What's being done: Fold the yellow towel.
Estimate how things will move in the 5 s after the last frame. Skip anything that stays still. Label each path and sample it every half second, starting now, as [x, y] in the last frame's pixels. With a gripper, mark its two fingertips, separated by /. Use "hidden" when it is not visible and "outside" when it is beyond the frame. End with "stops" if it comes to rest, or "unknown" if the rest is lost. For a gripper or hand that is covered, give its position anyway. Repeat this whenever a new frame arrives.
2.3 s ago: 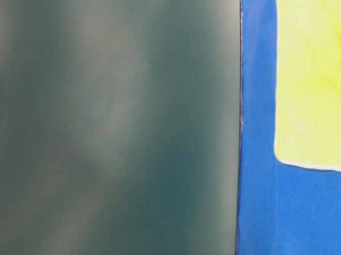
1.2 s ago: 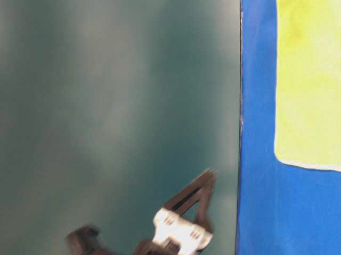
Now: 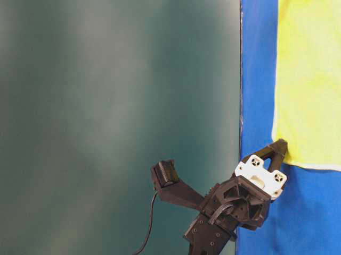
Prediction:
yellow towel: [310, 83] [302, 84] [303, 82] [323, 83] [334, 85] [334, 85] [334, 85] [334, 85] [334, 85] [330, 86] [316, 92]
left gripper: [284, 141]/[281, 141] [262, 140]/[259, 139] [281, 140]/[277, 138] [338, 138]/[334, 137] [340, 153]/[340, 152] [340, 149]/[340, 149] [333, 139]/[327, 141] [320, 135]/[299, 136] [339, 142]/[335, 141] [329, 145]/[328, 144] [297, 147]/[294, 146]

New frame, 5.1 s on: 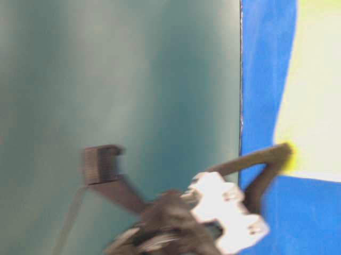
yellow towel: [313, 93] [270, 95] [249, 77] [245, 48] [248, 29] [246, 12] [305, 10] [306, 46] [300, 65] [302, 80] [304, 90]
left gripper: [290, 147]/[286, 146] [206, 157]/[203, 155] [184, 129]/[180, 126] [188, 56]/[183, 54] [194, 1]/[189, 1] outside outside [318, 56]/[312, 55] [332, 58]/[320, 61] [340, 83]/[318, 89] [267, 159]/[249, 154]
right gripper: outside outside [167, 0]/[165, 0] [165, 34]/[162, 33] [162, 67]/[160, 66] outside [200, 50]/[198, 49] [208, 87]/[206, 86] [214, 107]/[211, 107] [218, 109]/[215, 109] [193, 86]/[190, 87]

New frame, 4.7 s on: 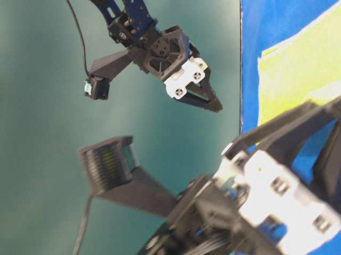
yellow towel: [304, 90] [304, 90] [304, 90] [304, 90] [304, 90] [304, 89] [302, 87] [295, 86] [287, 84] [289, 80] [306, 78]
left gripper: [340, 101]/[312, 105] [215, 201]/[204, 189] [155, 234]/[149, 233] [165, 203]/[158, 201] [217, 153]/[212, 151] [262, 134]/[258, 133] [263, 136]/[261, 135] [247, 135]/[243, 135] [231, 134]/[228, 133] [249, 136]/[245, 135] [301, 141]/[294, 139]
right gripper: [221, 109]/[217, 110] [174, 70]/[170, 70] [161, 19]/[156, 21] [168, 21]/[163, 22] [229, 48]/[225, 50] [266, 61]/[263, 63] [265, 59]/[263, 61] [250, 58]/[247, 60] [230, 52]/[227, 54] [235, 36]/[231, 38] [274, 22]/[268, 26]

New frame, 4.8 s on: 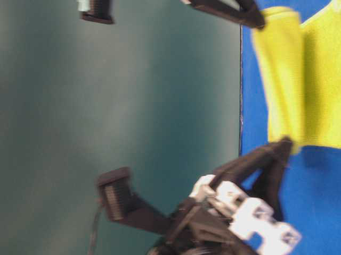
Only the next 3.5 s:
yellow towel: [304, 77] [309, 79] [313, 80] stops
left gripper: [290, 141]/[286, 139] [319, 140]/[308, 139] [334, 143]/[317, 142] [300, 164]/[273, 155] [156, 235]/[149, 231] outside outside outside
right gripper: [263, 24]/[259, 27] [293, 18]/[281, 24] [310, 12]/[292, 21] [273, 2]/[257, 14] outside outside outside outside

